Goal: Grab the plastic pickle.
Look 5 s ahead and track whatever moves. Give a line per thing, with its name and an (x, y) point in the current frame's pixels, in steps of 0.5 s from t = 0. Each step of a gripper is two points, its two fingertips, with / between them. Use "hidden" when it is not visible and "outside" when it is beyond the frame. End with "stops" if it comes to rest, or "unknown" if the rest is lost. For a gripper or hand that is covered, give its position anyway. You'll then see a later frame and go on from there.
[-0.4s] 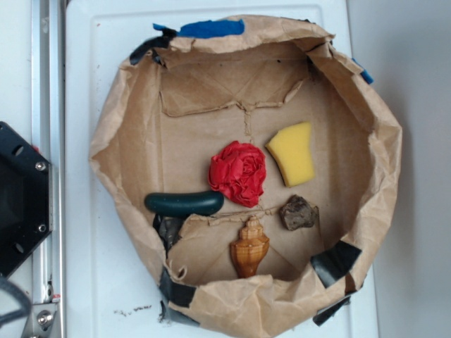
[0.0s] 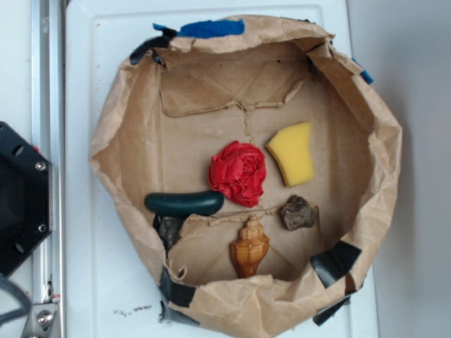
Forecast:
dark green plastic pickle: (184, 204) hidden hidden hidden (184, 204) (180, 197) (177, 196) (176, 196) hidden (186, 198) (223, 193)
black robot gripper: outside outside (227, 264)/(231, 120) (231, 254)/(235, 120) (212, 229)/(219, 126) (189, 233)/(203, 150) (181, 237)/(197, 161) (178, 232)/(192, 170) (179, 214)/(186, 189) (183, 212)/(190, 186) (218, 209)/(221, 177)

